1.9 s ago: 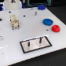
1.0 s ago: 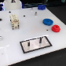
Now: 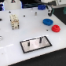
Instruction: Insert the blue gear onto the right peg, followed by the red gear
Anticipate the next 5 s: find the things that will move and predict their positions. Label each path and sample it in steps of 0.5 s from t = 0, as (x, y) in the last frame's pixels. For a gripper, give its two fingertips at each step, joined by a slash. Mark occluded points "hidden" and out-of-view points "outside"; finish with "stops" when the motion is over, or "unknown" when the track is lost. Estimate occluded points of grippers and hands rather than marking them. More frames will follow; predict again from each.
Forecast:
blue gear: (48, 22) (48, 22) (48, 22) (48, 22) (48, 22) (48, 22) (50, 21) (51, 19) (50, 18) (49, 19) (48, 24)
gripper: (50, 15)/(64, 15) (44, 23)/(59, 22) (42, 25)/(56, 24) (42, 25)/(56, 24) (40, 26)/(53, 24) (40, 26)/(54, 25) (43, 26)/(52, 25) (45, 21)/(55, 20) (42, 19)/(53, 18) (39, 20)/(52, 19) (38, 25)/(52, 24)

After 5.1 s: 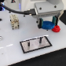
blue gear: (48, 25) (45, 31) (41, 36) (41, 37) (41, 37) (41, 36) (42, 37) (42, 38) (42, 37) (42, 37) (42, 39)
gripper: (37, 26)/(52, 25) (34, 35)/(49, 33) (28, 41)/(44, 39) (28, 41)/(43, 40) (29, 40)/(44, 38) (28, 40)/(43, 39) (29, 41)/(44, 39) (29, 41)/(45, 39) (29, 42)/(44, 40) (30, 39)/(45, 37) (29, 42)/(44, 40)

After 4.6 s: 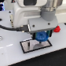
blue gear: (42, 36) (42, 39) (41, 42) (41, 42) (41, 42) stops
gripper: (29, 40)/(44, 39) (29, 42)/(44, 40) (29, 47)/(43, 46) (29, 48)/(43, 46) (28, 43)/(49, 40) (30, 32)/(50, 29) (29, 23)/(47, 22) (31, 23)/(48, 21) (34, 24)/(51, 22) (41, 26)/(59, 24) (41, 27)/(58, 25)

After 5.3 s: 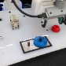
red gear: (56, 29) (56, 29) (56, 29) (56, 29) (56, 29) (57, 28) (59, 25) (56, 25) (51, 28) (45, 30) (43, 36)
gripper: (42, 28)/(59, 25) (48, 29)/(64, 26) (46, 33)/(61, 30) (46, 34)/(61, 32) (45, 34)/(60, 32) (50, 33)/(57, 32) (54, 27)/(61, 26) (50, 26)/(59, 25) (43, 27)/(52, 26) (35, 33)/(45, 32) (32, 39)/(43, 38)

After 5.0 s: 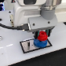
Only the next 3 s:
red gear: (43, 36) (42, 37) (42, 34) (42, 36) (41, 38) (41, 39) (41, 40)
gripper: (32, 39)/(43, 38) (32, 41)/(42, 39) (32, 38)/(42, 37) (31, 39)/(41, 38) (31, 42)/(41, 41) (30, 44)/(40, 43) (31, 42)/(41, 41)

